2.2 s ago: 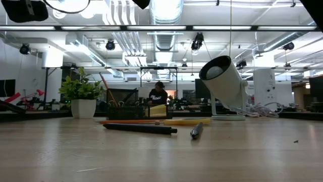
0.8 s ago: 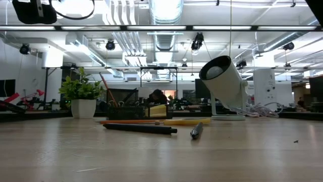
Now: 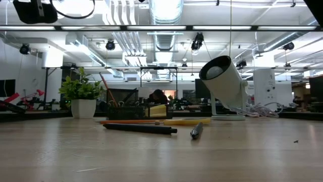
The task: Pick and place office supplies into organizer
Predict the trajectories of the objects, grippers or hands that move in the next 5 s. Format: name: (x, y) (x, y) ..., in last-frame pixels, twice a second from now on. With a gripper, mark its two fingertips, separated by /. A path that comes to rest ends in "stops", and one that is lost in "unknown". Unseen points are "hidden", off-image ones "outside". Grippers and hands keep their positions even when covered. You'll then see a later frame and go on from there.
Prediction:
orange pencil: hidden hidden hidden hidden hidden (127, 60) (129, 71) (129, 81) (127, 92) (126, 98) (126, 98)
robot's left gripper: outside outside outside (121, 8)/(121, 7) (134, 36)/(134, 36) (133, 58)/(133, 58) (135, 74)/(135, 74) (133, 72)/(136, 72) (141, 46)/(145, 42) (148, 45)/(151, 39) (154, 68)/(156, 63)
robot's right gripper: outside outside outside outside outside (177, 5)/(177, 8) outside outside outside/(182, 0) (189, 16)/(190, 17) (193, 11)/(194, 12)

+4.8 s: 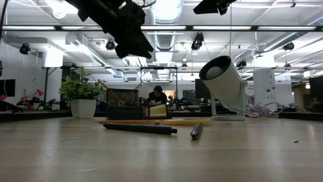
robot's left gripper: (150, 55)/(151, 50) (154, 84)/(156, 80) (139, 113)/(140, 111) (139, 116)/(140, 116) (136, 126)/(137, 126) (136, 127)/(136, 127) (136, 122)/(136, 122) (138, 117)/(138, 117) (156, 99)/(156, 98) (153, 104)/(155, 103) (142, 118)/(143, 117)
robot's right gripper: (193, 12)/(194, 12) (195, 14)/(195, 15) (196, 18)/(197, 18) (196, 17)/(197, 18) (196, 17)/(197, 18) (197, 18)/(197, 19) (199, 15)/(199, 16) (201, 12)/(202, 13) stops

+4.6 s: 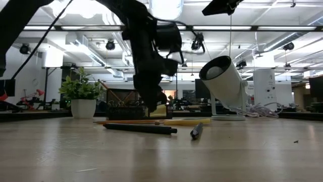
orange pencil: (128, 122) (128, 122) (128, 122) (129, 122) (130, 118) (133, 103) (135, 88) (141, 68) (149, 57) (149, 90) (148, 99)
robot's left gripper: (153, 109)/(155, 108) (141, 119)/(142, 119) (137, 125)/(138, 125) (137, 125)/(137, 125) (137, 124)/(137, 124) (138, 114)/(138, 114) (140, 96)/(140, 96) (146, 62)/(146, 62) (151, 50)/(151, 50) (143, 54)/(143, 54) (137, 48)/(137, 48)
robot's right gripper: (202, 14)/(202, 14) (202, 14)/(202, 15) (202, 14)/(202, 14) (203, 12)/(204, 13) (203, 12)/(204, 13) (203, 12)/(204, 13) (203, 12)/(204, 13) (204, 11)/(205, 11) (206, 8)/(207, 9) stops

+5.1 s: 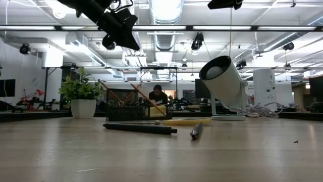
orange pencil: (148, 99) (148, 99) (148, 99) (148, 99) (148, 99) (148, 99) (148, 99) (148, 99) (148, 99) (149, 98) (149, 93)
robot's left gripper: (137, 48)/(137, 48) (141, 49)/(142, 48) (145, 69)/(144, 67) (153, 83)/(152, 83) (151, 88)/(149, 90) (149, 93)/(145, 95) (147, 98)/(143, 101) (150, 99)/(147, 103) (148, 102)/(145, 105) (146, 103)/(146, 103) (148, 98)/(148, 98)

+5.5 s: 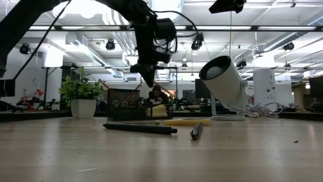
orange pencil: (153, 81) (153, 61) (147, 63) (141, 65) (135, 67) (135, 72) (134, 73) (135, 70) (133, 69) (130, 72) (128, 82)
robot's left gripper: (150, 85)/(150, 85) (156, 68)/(156, 68) (162, 47)/(162, 47) (151, 48)/(151, 48) (140, 68)/(141, 68) (140, 75)/(140, 75) (140, 75)/(140, 75) (140, 74)/(140, 74) (140, 70)/(141, 70) (135, 70)/(135, 70) (136, 82)/(136, 82)

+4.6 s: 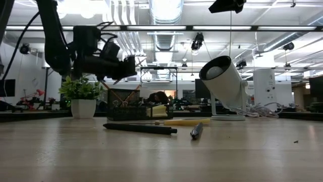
orange pencil: (129, 72) (128, 85) (128, 95) (128, 97) (128, 97) (128, 97) (128, 97) (128, 97) hidden hidden hidden
robot's left gripper: (136, 72)/(136, 72) (136, 84)/(136, 84) (136, 84)/(138, 84) (135, 74)/(140, 72) (148, 40)/(151, 35) (154, 23)/(153, 16) (156, 37)/(152, 29) (148, 70)/(139, 63) (146, 99)/(137, 97) (139, 118)/(130, 118) (139, 130)/(129, 132)

